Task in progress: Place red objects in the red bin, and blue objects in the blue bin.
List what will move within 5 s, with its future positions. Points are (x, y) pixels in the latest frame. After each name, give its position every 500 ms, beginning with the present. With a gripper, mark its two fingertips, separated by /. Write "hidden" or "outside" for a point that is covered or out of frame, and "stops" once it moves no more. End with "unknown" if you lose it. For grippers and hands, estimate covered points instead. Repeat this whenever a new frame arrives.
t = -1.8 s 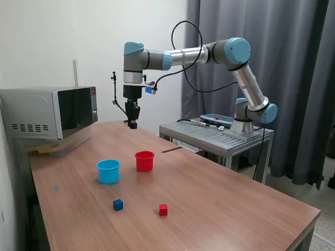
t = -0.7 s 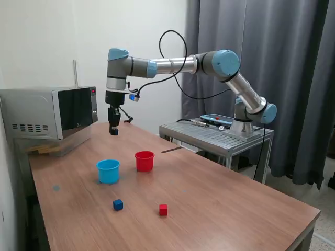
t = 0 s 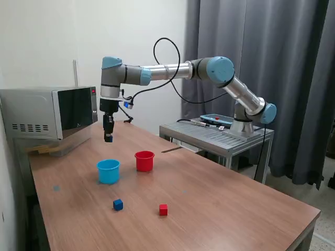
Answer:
blue cube: (109, 138) (109, 142) (109, 145) (112, 151) (112, 152) hidden hidden hidden hidden hidden hidden
gripper: (107, 141)/(107, 141) (106, 144)/(106, 144) (107, 148)/(107, 148) (111, 153)/(111, 153) (111, 155)/(111, 155) (110, 156)/(110, 156) (109, 153)/(111, 156) (109, 150)/(112, 157) (112, 154)/(118, 161) (120, 160)/(129, 167) (131, 163)/(143, 171)

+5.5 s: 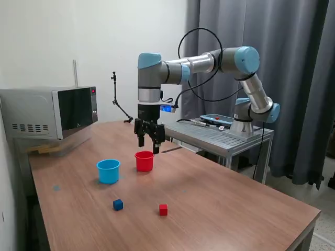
gripper: (142, 147)/(156, 154) (144, 135)/(157, 141) (136, 133)/(149, 139) (128, 142)/(141, 148) (119, 156)/(131, 164) (112, 172)/(124, 181) (106, 181)/(117, 191) (107, 188)/(118, 198) (109, 191)/(120, 201) (110, 193)/(121, 204) (112, 197)/(123, 208)

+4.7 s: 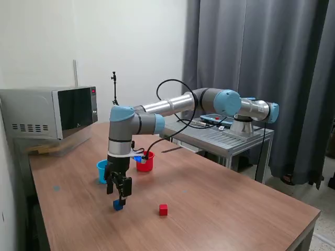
blue cube: (118, 204) (118, 204) (118, 204) (117, 204) (117, 197) (117, 181) (118, 165) (122, 150) (121, 143) (113, 138) (111, 143)
gripper: (110, 194)/(122, 205) (112, 197)/(123, 208) (112, 198)/(124, 209) (117, 207)/(117, 207) (118, 207)/(118, 207) (118, 197)/(118, 197) (118, 169)/(118, 169) (123, 153)/(123, 153) (121, 145)/(121, 145) (113, 140)/(113, 140) (109, 145)/(109, 145)

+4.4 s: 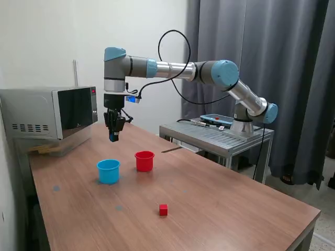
blue cube: (114, 138) (111, 142) (109, 146) (106, 150) hidden hidden hidden hidden hidden hidden hidden
gripper: (114, 140)/(114, 140) (109, 144)/(109, 144) (106, 151)/(106, 151) (106, 153)/(106, 153) (108, 157)/(108, 157) (108, 157)/(108, 157) (105, 152)/(111, 158) (110, 157)/(119, 163) (117, 165)/(133, 170) (122, 170)/(144, 171) (141, 183)/(167, 179)

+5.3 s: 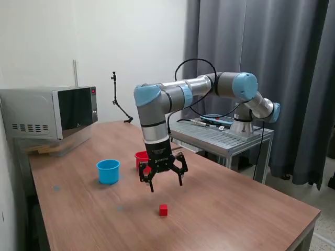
red cube: (163, 210) (163, 210) (163, 210) (163, 210) (163, 210) (163, 210) (163, 210) (163, 210) (162, 210) (161, 209) (157, 194)
gripper: (154, 191)/(180, 185) (162, 200)/(188, 193) (157, 209)/(183, 203) (152, 209)/(178, 205) (147, 206)/(172, 203) (148, 207)/(173, 204) (150, 209)/(174, 205) (150, 210)/(174, 206) (162, 212)/(162, 212) (162, 212)/(162, 212) (159, 200)/(159, 200)

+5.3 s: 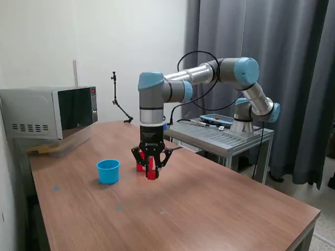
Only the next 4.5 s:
red cube: (151, 175) (147, 145) (146, 132) (144, 132) (147, 137) (149, 141) (147, 142) (145, 143) hidden hidden
gripper: (153, 178)/(153, 178) (149, 147)/(149, 147) (146, 134)/(146, 134) (144, 134)/(144, 134) (148, 140)/(148, 140) (150, 144)/(150, 144) (145, 144)/(145, 144) (146, 145)/(146, 145) (139, 141)/(148, 145) (139, 139)/(147, 143)

